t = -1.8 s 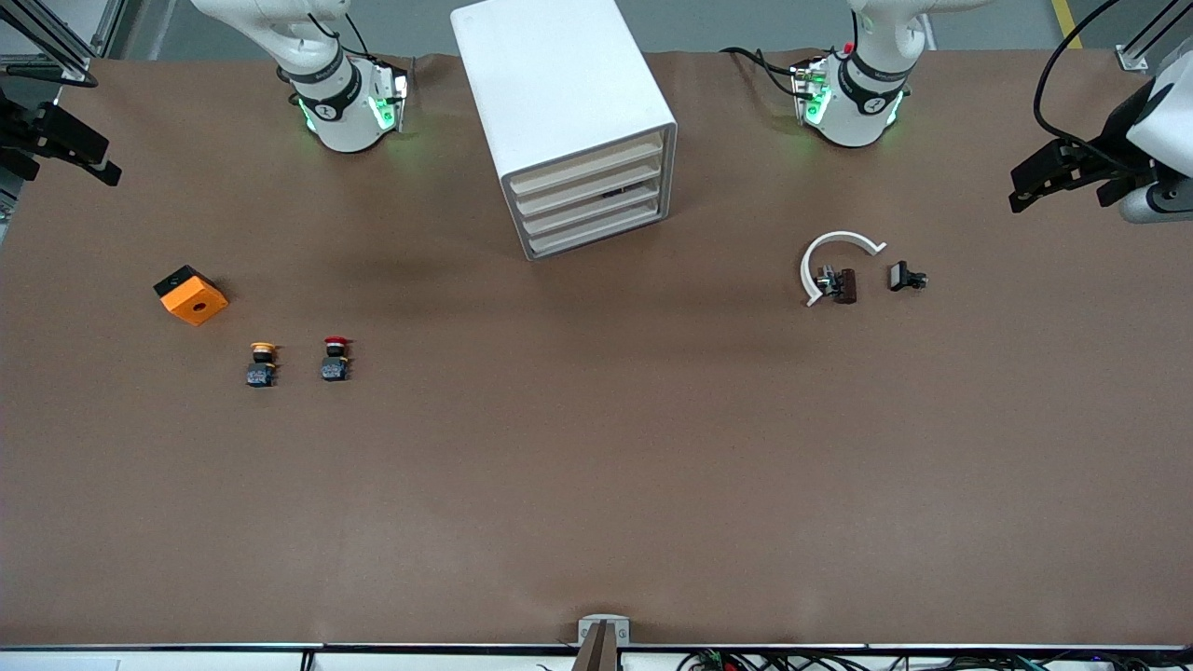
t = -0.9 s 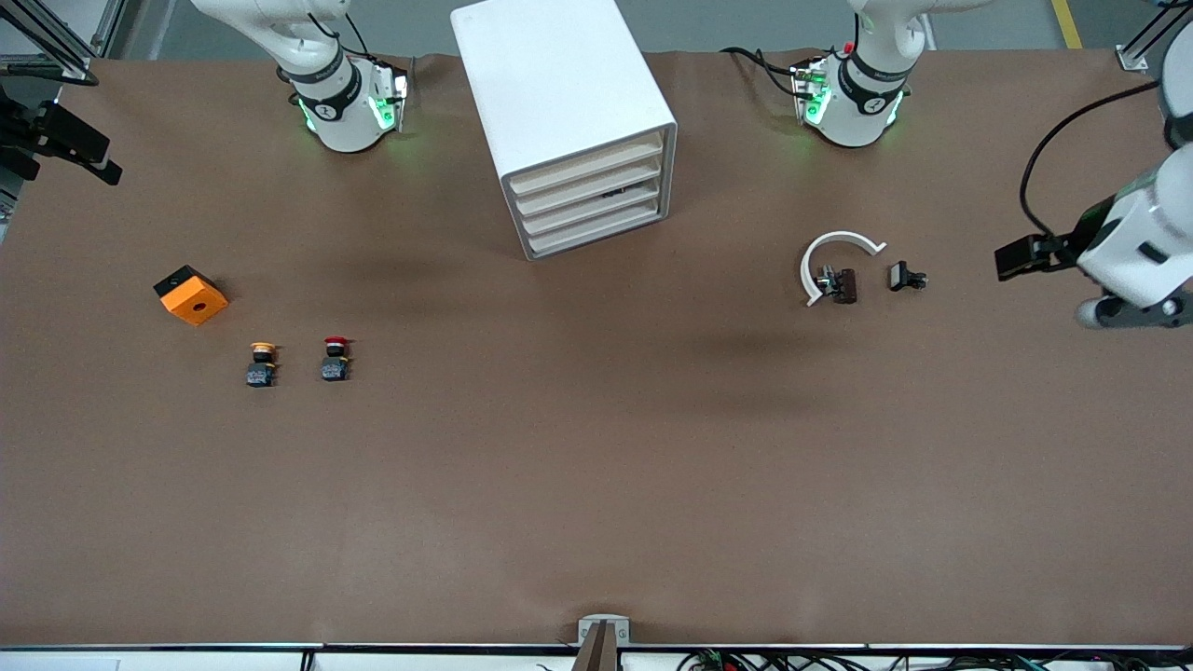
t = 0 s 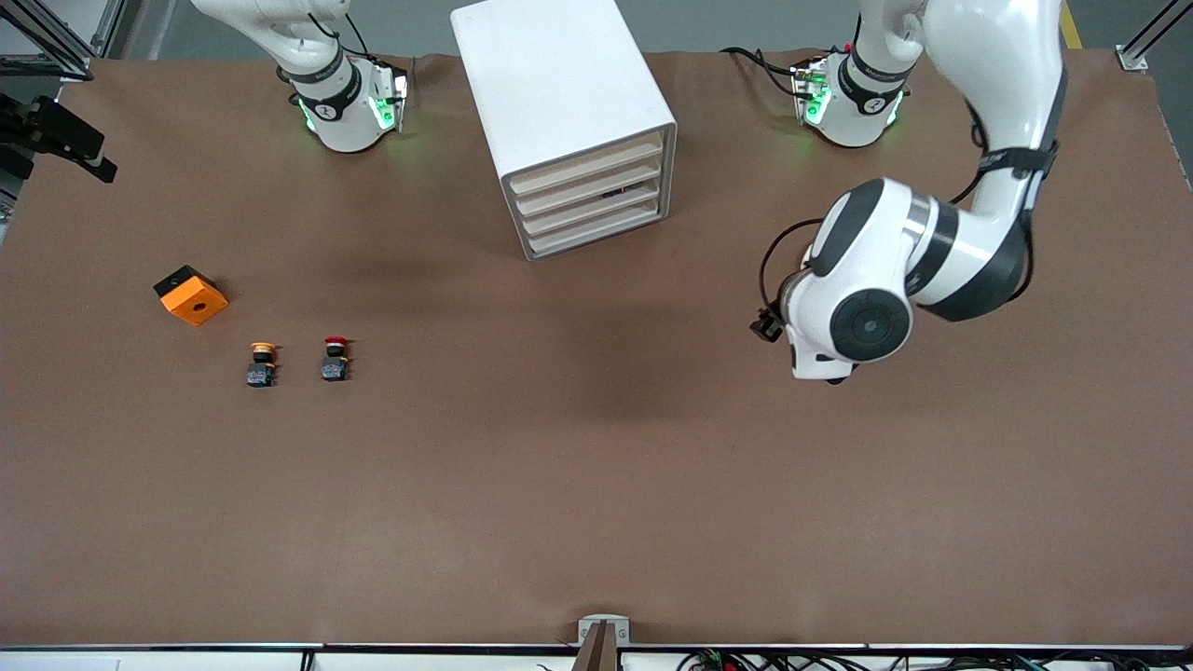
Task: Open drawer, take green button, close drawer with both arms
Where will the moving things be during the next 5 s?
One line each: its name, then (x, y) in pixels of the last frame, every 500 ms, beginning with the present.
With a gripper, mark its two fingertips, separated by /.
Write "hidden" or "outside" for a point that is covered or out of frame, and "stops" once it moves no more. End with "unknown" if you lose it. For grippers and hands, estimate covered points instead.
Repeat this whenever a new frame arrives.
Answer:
robot's left gripper: (764, 312)/(804, 268) (710, 327)/(722, 276) (709, 324)/(714, 276) (650, 299)/(655, 258) (603, 270)/(608, 232) (593, 262)/(597, 225) (575, 240)/(577, 215) (575, 234)/(573, 215) (574, 227)/(571, 217) stops
robot's right gripper: (33, 173)/(111, 176) (36, 181)/(113, 184) (61, 221)/(135, 224) (75, 241)/(147, 244) (92, 260)/(160, 264) (91, 266)/(158, 271) (91, 266)/(158, 271) (91, 266)/(158, 271) (93, 265)/(159, 273) (131, 259)/(192, 282) (241, 249)/(294, 284)

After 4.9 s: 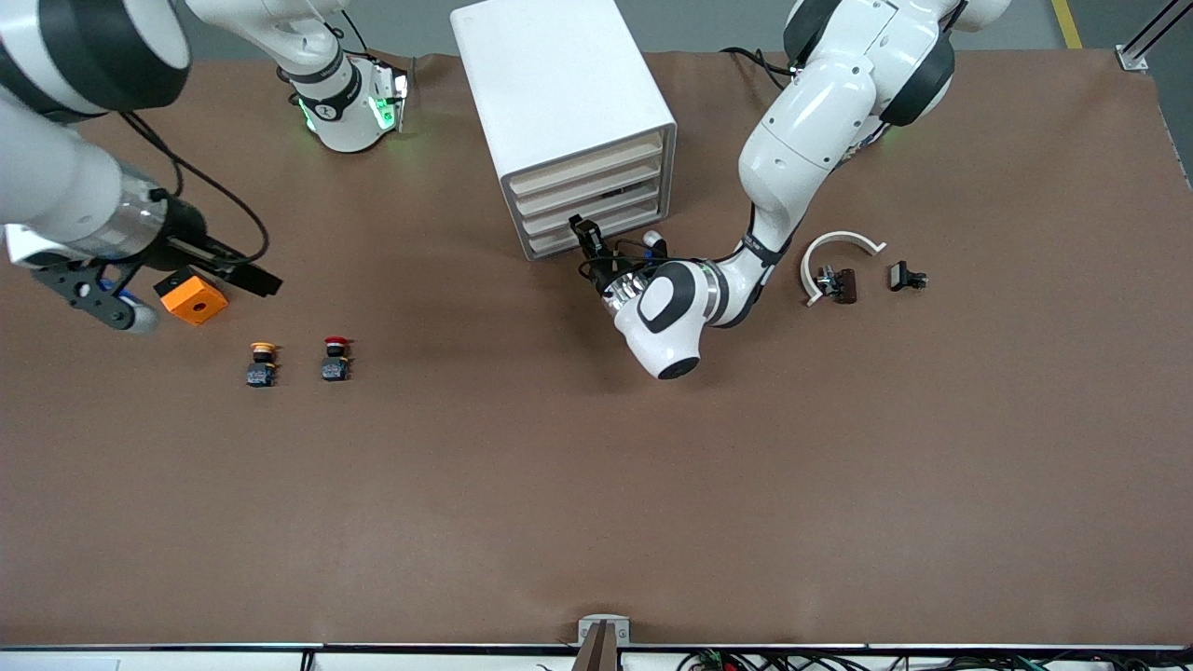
white drawer: (570, 166) (575, 177) (580, 189) (589, 210) (594, 220) stops
green push button: hidden hidden (632, 211) (641, 234) (646, 244) stops
robot's left gripper: (573, 222)/(571, 217) (576, 232)/(575, 227) (585, 254)/(583, 250) (594, 279)/(592, 274) (604, 302)/(602, 291) (625, 334)/(622, 291) (684, 375)/(685, 322) (754, 387)/(772, 328) (801, 371)/(837, 317) (843, 342)/(899, 302) (908, 298)/(978, 278)
robot's right gripper: (223, 253)/(278, 286) (310, 231)/(358, 273) (403, 223)/(442, 273) (460, 229)/(495, 279) (496, 219)/(528, 270) (539, 218)/(568, 268) (584, 222)/(609, 269) (612, 228)/(633, 274) (617, 232)/(638, 276) (626, 233)/(648, 275) (636, 247)/(646, 265)

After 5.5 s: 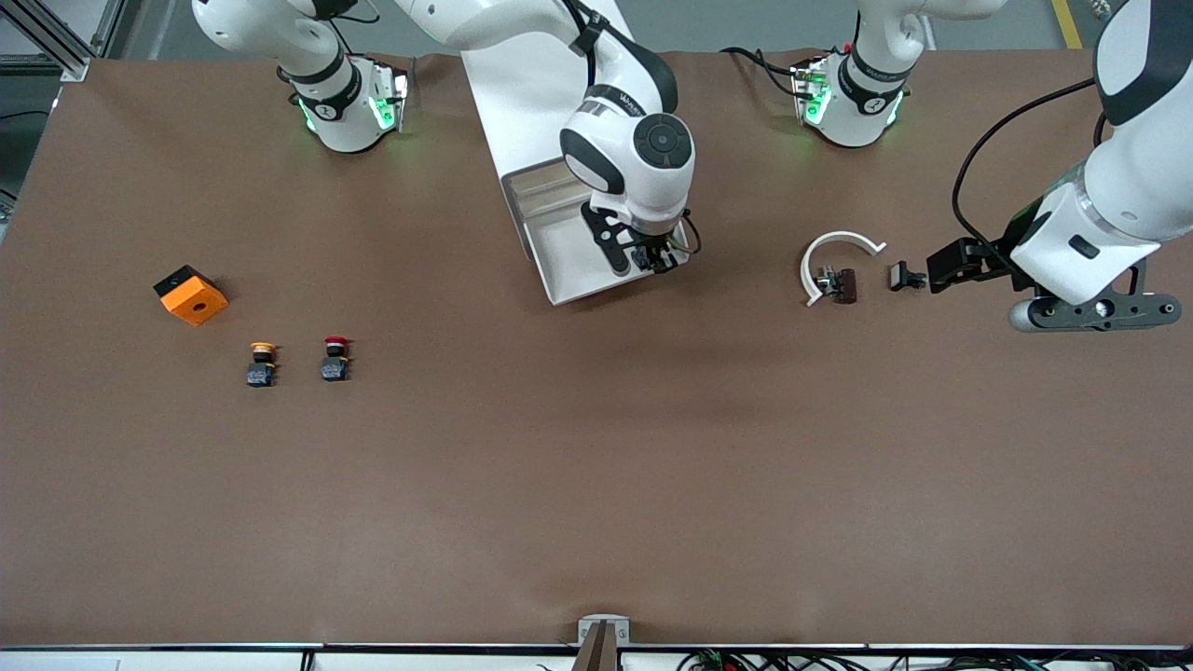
white drawer: (595, 222) (595, 222) (595, 222) (595, 222) (595, 222) (594, 220) (590, 210) (585, 200) (578, 184) (570, 166) (570, 166)
green push button: (647, 246) (609, 268) (571, 289) (504, 313) (426, 335) (395, 340) (394, 346) stops
robot's left gripper: (935, 286)/(1011, 284) (919, 302)/(994, 301) (846, 336)/(916, 341) (750, 343)/(811, 347) (687, 351)/(741, 343) (653, 342)/(702, 333) (625, 318)/(670, 304) (592, 287)/(637, 271) (575, 257)/(618, 240) (562, 240)/(603, 220) (561, 253)/(603, 232)
robot's right gripper: (640, 247)/(651, 265) (631, 250)/(646, 267) (560, 277)/(584, 286) (478, 318)/(504, 322) (405, 342)/(430, 343) (379, 345)/(403, 346) (375, 354)/(398, 355) (376, 362)/(397, 363) (375, 362)/(396, 364) (379, 362)/(400, 364) (364, 361)/(408, 366)

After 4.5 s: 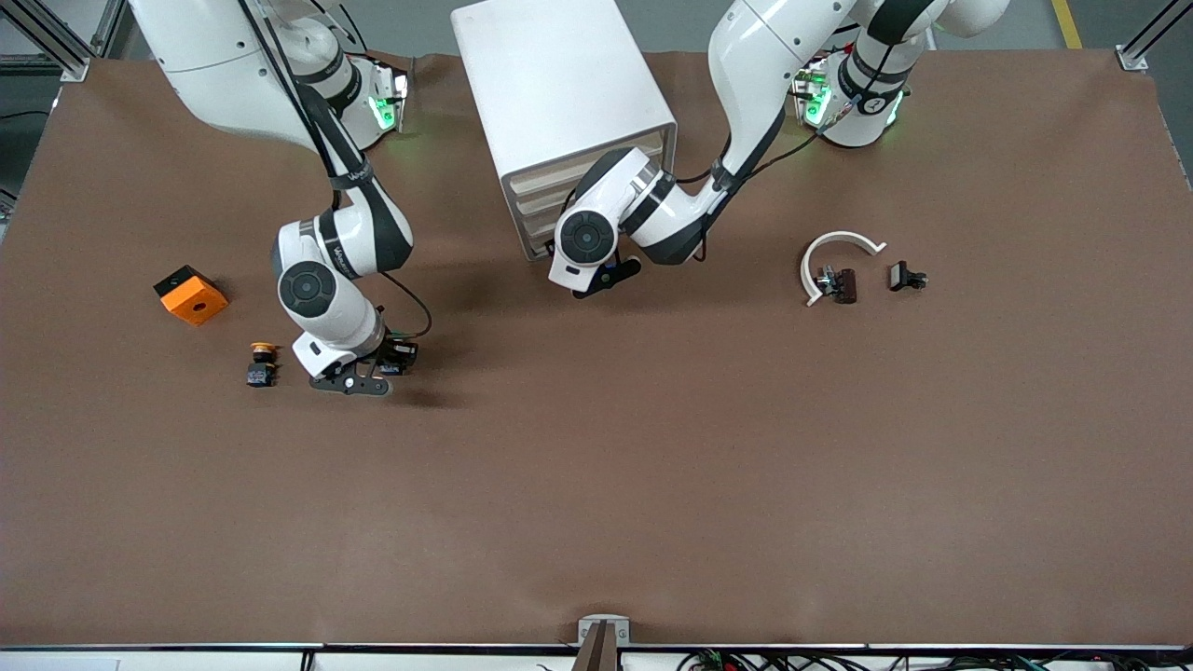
robot's left gripper: (562, 240)/(603, 220) (562, 258)/(604, 236) (627, 341)/(673, 315) (712, 372)/(763, 343) (813, 367)/(873, 346) (871, 363)/(938, 352) (953, 339)/(1025, 337) (968, 304)/(1044, 303) (973, 250)/(1054, 249) (986, 210)/(1068, 208) (990, 208)/(1072, 205)
robot's right gripper: (379, 362)/(400, 364) (363, 361)/(409, 366) (342, 358)/(394, 365) (292, 345)/(353, 352) (202, 317)/(269, 319) (136, 270)/(208, 272) (126, 264)/(199, 267) (58, 243)/(136, 241) (42, 229)/(123, 226) (47, 221)/(127, 218) (45, 198)/(124, 198)

